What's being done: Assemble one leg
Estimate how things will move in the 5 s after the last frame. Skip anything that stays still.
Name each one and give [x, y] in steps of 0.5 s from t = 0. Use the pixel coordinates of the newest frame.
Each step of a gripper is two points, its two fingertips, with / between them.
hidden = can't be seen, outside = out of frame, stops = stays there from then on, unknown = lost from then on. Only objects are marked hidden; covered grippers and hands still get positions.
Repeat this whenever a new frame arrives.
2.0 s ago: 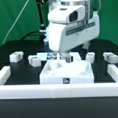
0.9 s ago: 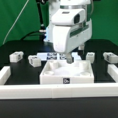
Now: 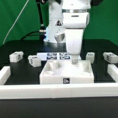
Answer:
white square tabletop: [67, 72] [67, 72] [67, 72] [67, 72] [68, 73] [70, 73] [79, 75] [88, 76] [90, 76] stops
gripper: [75, 63]/[76, 57] [79, 65]/[77, 59] [78, 65]/[76, 59] [75, 69]/[73, 62] [74, 67]/[73, 65] [74, 66]/[73, 66] [74, 66]/[74, 66] [87, 69]/[87, 69] [90, 70]/[90, 69] [91, 73]/[88, 66] [93, 70]/[90, 63]

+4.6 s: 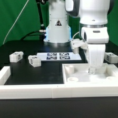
gripper: [91, 73]/[88, 66] [94, 67]/[91, 60] [97, 56]/[96, 51] [94, 54]/[104, 50] [106, 52]/outside [104, 52]/outside [104, 53]/[117, 51] [106, 55]/outside [104, 59]/outside [107, 59]/[117, 59] [109, 59]/[115, 59]

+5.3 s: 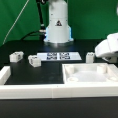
white square tabletop: [91, 76] [91, 76] [91, 76] [91, 76] [91, 76] [91, 76] [91, 76] [91, 76] [91, 76] [91, 76] [88, 75]
white table leg with markers: [110, 58] [104, 37] [108, 44] [108, 46] [108, 48] [108, 50] [107, 51] [112, 54] [113, 59] [114, 64] [111, 65]
gripper: [109, 57]/[115, 56] [104, 37]/[111, 36] [106, 45]/[113, 44] [107, 44]/[115, 43] [108, 40]/[115, 39] [105, 43]/[112, 42] [105, 44]/[113, 43] [111, 48]/outside [114, 55]/outside [114, 57]/outside [106, 58]/[115, 57]

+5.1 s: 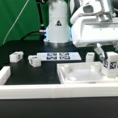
white square tabletop: [87, 75] [87, 75] [87, 75] [87, 75] [87, 75] [87, 75] [87, 75] [88, 75] [90, 74] stops
white table leg with markers: [110, 65] [108, 65] [108, 65] [107, 65] [107, 65] [107, 65] [107, 65] [110, 65] [112, 65] stops
gripper: [107, 58]/[115, 58] [101, 59]/outside [100, 57]/outside [98, 56]/[117, 54] [101, 59]/outside [99, 61]/[117, 56] [104, 60]/[113, 57] [109, 59]/outside [106, 59]/[117, 59] [106, 58]/[115, 59] [102, 58]/outside

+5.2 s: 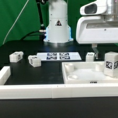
gripper: [101, 58]/outside [105, 61]/outside [111, 60]/outside [109, 60]/outside [107, 60]/[117, 61] [106, 60]/[115, 61] [100, 60]/outside [101, 61]/outside [103, 62]/outside [109, 61]/[117, 59] [108, 61]/outside

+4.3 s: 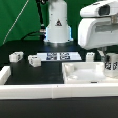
gripper: [107, 61]/outside [109, 61]/[117, 60] [107, 61]/[117, 61] [106, 61]/[115, 62] [103, 60]/outside [101, 61]/outside [102, 63]/outside [106, 63]/[115, 62] [107, 63]/[116, 62] [107, 62]/[117, 63] [108, 62]/[117, 64]

